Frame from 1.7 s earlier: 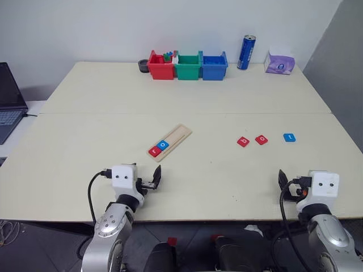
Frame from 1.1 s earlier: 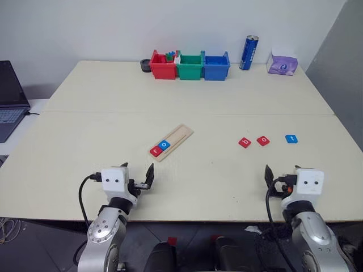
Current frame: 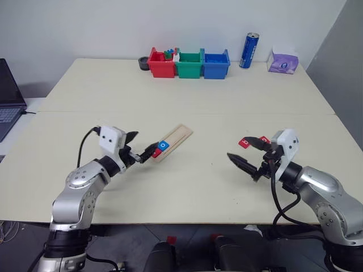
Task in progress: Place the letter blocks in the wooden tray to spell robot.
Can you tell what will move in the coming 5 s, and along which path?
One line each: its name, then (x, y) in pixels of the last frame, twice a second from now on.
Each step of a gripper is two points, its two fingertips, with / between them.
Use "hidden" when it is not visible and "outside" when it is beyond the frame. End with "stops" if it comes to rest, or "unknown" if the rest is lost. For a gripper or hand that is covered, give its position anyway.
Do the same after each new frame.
wooden tray: (170, 142) (170, 142) (170, 142) (171, 142) (182, 153) (197, 171) (198, 172) (200, 167) (199, 170) stops
red letter r block: (155, 151) (155, 151) (155, 151) (156, 151) (164, 159) (176, 172) (177, 170) (179, 165) (178, 168) stops
blue letter o block: (163, 145) (163, 145) (163, 145) (164, 145) (175, 154) (189, 170) (190, 170) (192, 165) (191, 168) stops
left gripper: (138, 132)/(159, 142) (145, 136)/(164, 147) (153, 140)/(168, 153) (157, 142)/(171, 154) (168, 150)/(177, 165) (183, 162)/(186, 183) (185, 161)/(186, 182) (187, 156)/(188, 177) (186, 158)/(186, 181) (184, 157)/(183, 181) (184, 134)/(186, 158)
right gripper: (227, 153)/(244, 138) (222, 155)/(238, 138) (217, 156)/(233, 139) (215, 157)/(231, 139) (217, 164)/(230, 144) (220, 180)/(229, 154) (222, 187)/(229, 159) (222, 186)/(229, 158) (222, 185)/(229, 157) (222, 184)/(229, 156) (223, 174)/(233, 150)

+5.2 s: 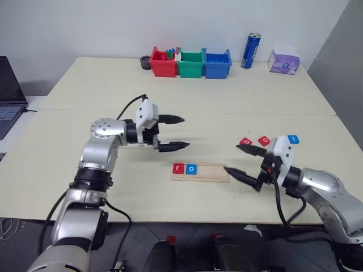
red letter b block: (244, 142) (244, 142) (244, 142) (244, 142) (242, 142) (246, 158) (242, 172) stops
left gripper: (185, 120)/(190, 144) (201, 142)/(210, 165) (200, 138)/(210, 161) (200, 137)/(210, 159) (201, 135)/(212, 159) (199, 146)/(207, 171) (200, 154)/(205, 181) stops
right gripper: (223, 167)/(236, 146) (239, 147)/(261, 138) (235, 146)/(253, 137) (233, 146)/(250, 138) (238, 144)/(246, 139) (241, 160)/(251, 156) (237, 175)/(247, 169) (236, 177)/(249, 172) (234, 166)/(255, 158) (235, 168)/(245, 148) (239, 182)/(242, 160)

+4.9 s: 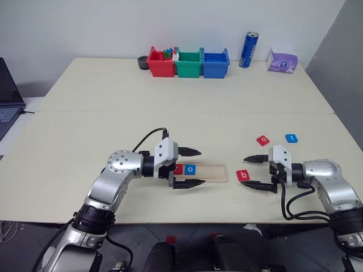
red letter b block: (243, 176) (236, 171) (230, 167) (213, 165) (207, 167) (203, 169) stops
left gripper: (202, 153)/(206, 181) (192, 153)/(196, 181) (183, 153)/(186, 180) (174, 153)/(176, 180) (175, 151)/(176, 179) stops
right gripper: (240, 182)/(243, 160) (234, 178)/(236, 160) (228, 173)/(229, 159) (211, 171)/(212, 159) (204, 173)/(206, 161) (201, 175)/(203, 163) (200, 178)/(204, 160) (201, 179)/(206, 157) (202, 178)/(206, 159) (201, 180)/(204, 168) (201, 182)/(202, 177)

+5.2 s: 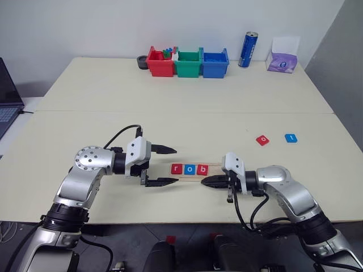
red letter o block: (263, 140) (263, 140) (263, 140) (263, 140) (263, 140) (263, 140) (263, 140) (256, 154) (247, 170) stops
left gripper: (177, 151)/(179, 180) (178, 151)/(180, 180) (181, 148)/(184, 175) (194, 141)/(199, 167) (212, 137)/(218, 164) (212, 138)/(218, 165) (212, 139)/(218, 166) (207, 145)/(211, 173) (203, 151)/(206, 179) (204, 150)/(206, 178) (206, 148)/(208, 176)
right gripper: (201, 182)/(201, 181) (203, 176)/(204, 173) (213, 167)/(215, 162) (236, 152)/(245, 143) (257, 138)/(277, 129) (255, 142)/(273, 135) (259, 143)/(268, 138) (251, 156)/(261, 152) (240, 162)/(256, 159) (236, 149)/(261, 143) (238, 175)/(246, 155)

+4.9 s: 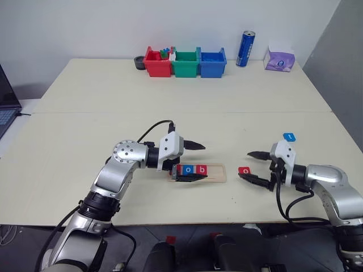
red letter o block: (244, 172) (246, 172) (244, 171) (223, 161) (217, 168) (215, 169) (216, 169) (216, 170) stops
left gripper: (206, 148)/(208, 176) (206, 148)/(208, 177) (206, 148)/(208, 177) (194, 153)/(195, 182) (191, 154)/(191, 183) (191, 153)/(191, 182) (191, 153)/(192, 181) (192, 152)/(192, 180) (194, 150)/(194, 179) stops
right gripper: (238, 174)/(247, 154) (239, 180)/(245, 160) (242, 177)/(246, 166) (222, 168)/(224, 156) (217, 175)/(218, 163) (214, 175)/(216, 163) (215, 175)/(216, 163) (216, 176)/(217, 155) (225, 169)/(225, 163) (223, 169)/(223, 167) (218, 170)/(219, 168)

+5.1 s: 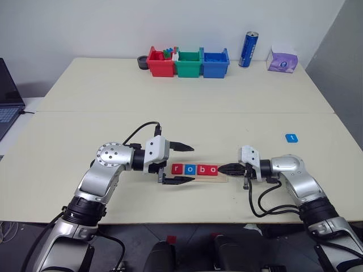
blue letter t block: (291, 138) (291, 138) (291, 138) (291, 138) (291, 138) (291, 138) (291, 138) (292, 138) (260, 159) (247, 172) (246, 173)
left gripper: (195, 150)/(196, 178) (194, 150)/(196, 178) (189, 143)/(189, 172) (185, 149)/(185, 177) (199, 140)/(202, 168) (219, 131)/(229, 157) (226, 129)/(237, 154) (226, 129)/(238, 153) (210, 144)/(216, 172) (207, 146)/(212, 175) (209, 146)/(213, 175)
right gripper: (217, 170)/(218, 168) (214, 167)/(215, 165) (220, 167)/(221, 165) (215, 170)/(216, 168) (234, 141)/(238, 135) (271, 134)/(293, 128) (278, 137)/(301, 134) (286, 139)/(299, 136) (255, 161)/(267, 158) (240, 162)/(256, 158) (237, 142)/(260, 136)

